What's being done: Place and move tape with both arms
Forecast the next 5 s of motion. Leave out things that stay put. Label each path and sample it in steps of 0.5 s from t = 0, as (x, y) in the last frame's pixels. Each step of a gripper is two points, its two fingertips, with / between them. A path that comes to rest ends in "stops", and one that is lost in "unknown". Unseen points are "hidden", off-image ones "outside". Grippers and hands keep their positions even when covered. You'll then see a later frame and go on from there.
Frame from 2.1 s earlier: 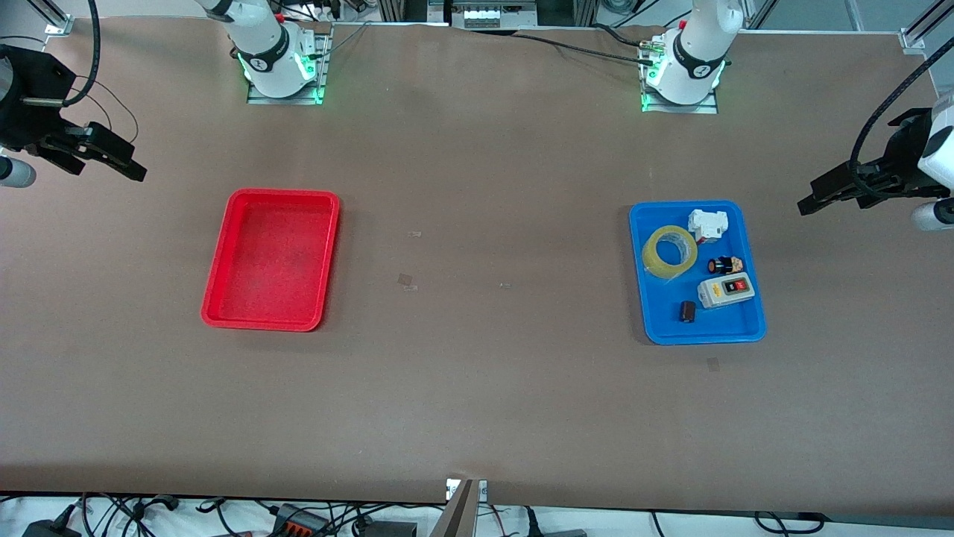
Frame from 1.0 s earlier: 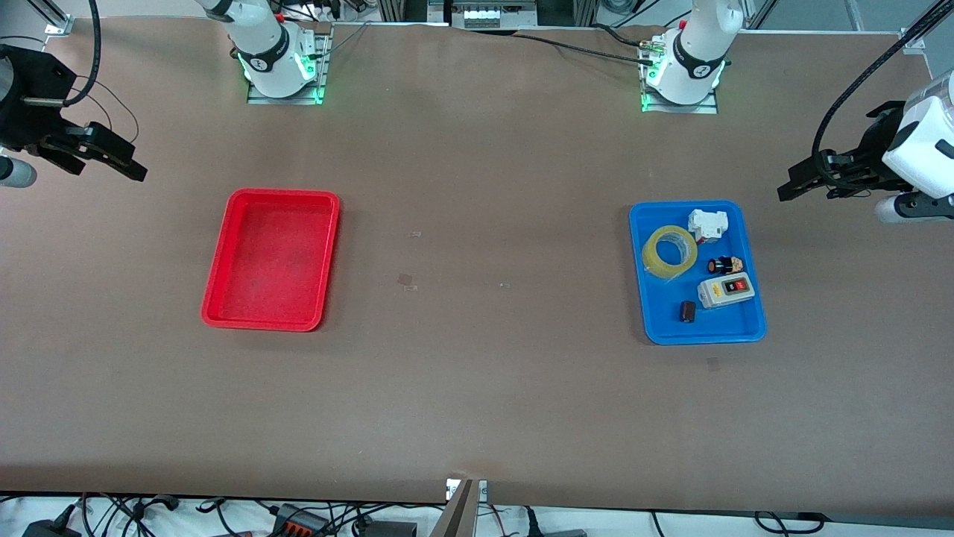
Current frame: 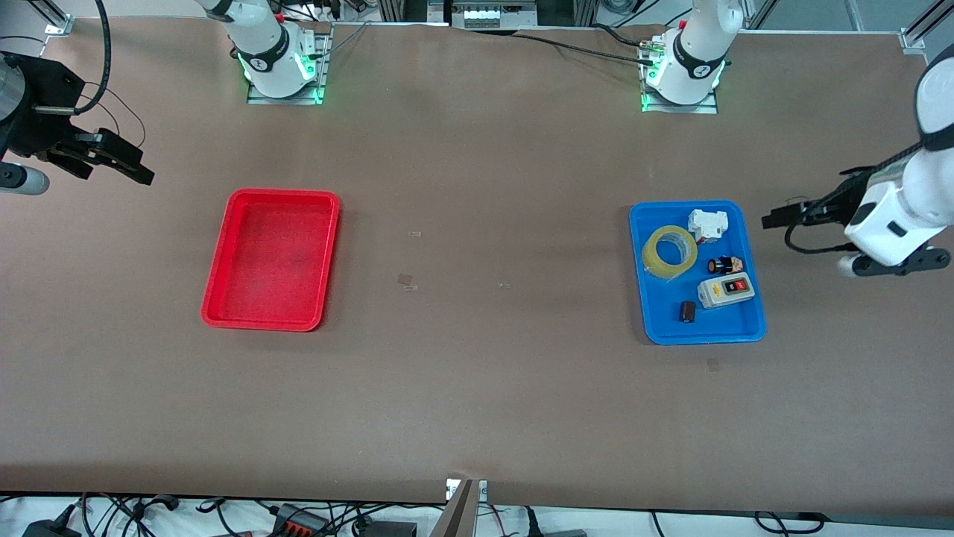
yellow tape roll: (669, 252) (669, 252) (669, 252) (669, 252) (669, 252) (669, 252) (668, 253) (667, 255) (650, 252) (628, 248) (552, 242)
robot's left gripper: (770, 224)/(821, 218) (725, 258)/(768, 252) (698, 256)/(738, 251) (685, 255)/(722, 250) (673, 258)/(710, 254) (667, 257)/(704, 253) (667, 257)/(699, 253) (678, 256)/(688, 255) (682, 257)/(692, 256) (649, 249)/(660, 248) (547, 223)/(559, 222)
robot's right gripper: (82, 168)/(141, 176) (86, 175)/(145, 182) (90, 179)/(149, 186) stops

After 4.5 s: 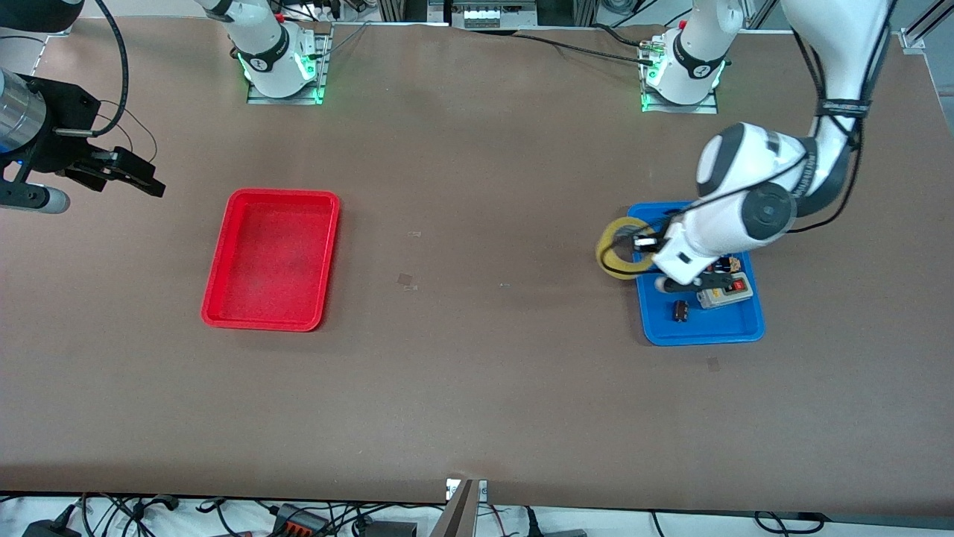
yellow tape roll: (626, 248) (545, 242) (466, 236) (456, 244) stops
robot's left gripper: (639, 247)/(651, 246) (539, 224)/(551, 222) (479, 233)/(490, 231) (467, 239)/(479, 237) (460, 258)/(497, 247) (506, 261)/(545, 245) (586, 274)/(628, 252) (649, 269)/(696, 249) (708, 255)/(762, 241) (777, 224)/(835, 218) (746, 198)/(803, 198)
robot's right gripper: (95, 181)/(152, 189) (92, 182)/(148, 190) (92, 182)/(148, 190) (92, 183)/(148, 191) (86, 181)/(143, 189) (139, 174)/(198, 175) (280, 196)/(335, 191) (391, 233)/(437, 230) (444, 237)/(484, 235) (453, 247)/(490, 245) (458, 253)/(490, 251)

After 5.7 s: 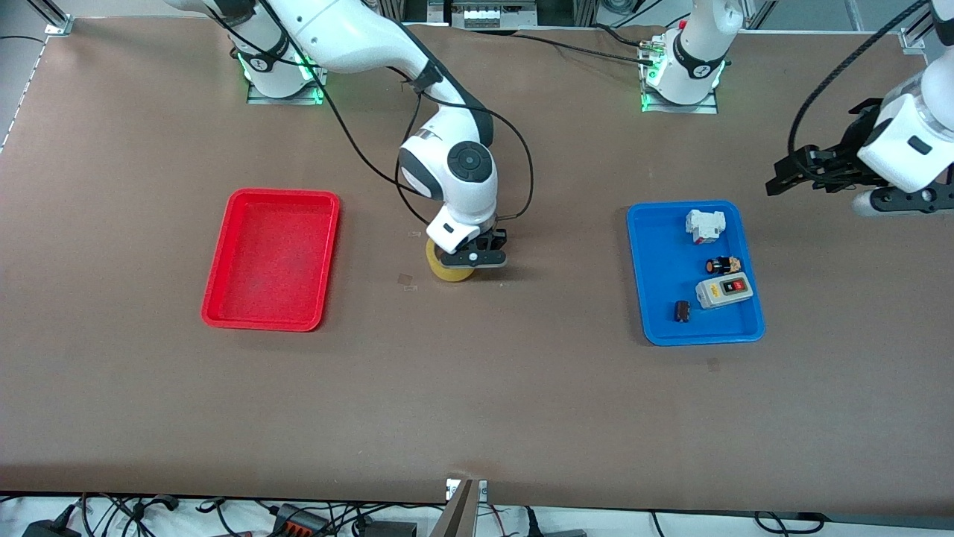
yellow tape roll: (452, 255) (390, 262) (309, 248) (275, 246) (269, 251) stops
robot's right gripper: (469, 255)/(478, 255) (406, 263)/(416, 264) (321, 245)/(331, 246) (277, 239)/(286, 239) (276, 252)/(285, 253) (262, 257)/(297, 258) (213, 258)/(259, 261) (112, 217)/(172, 226) (70, 156)/(135, 165) (44, 152)/(109, 160) (51, 158)/(115, 166)

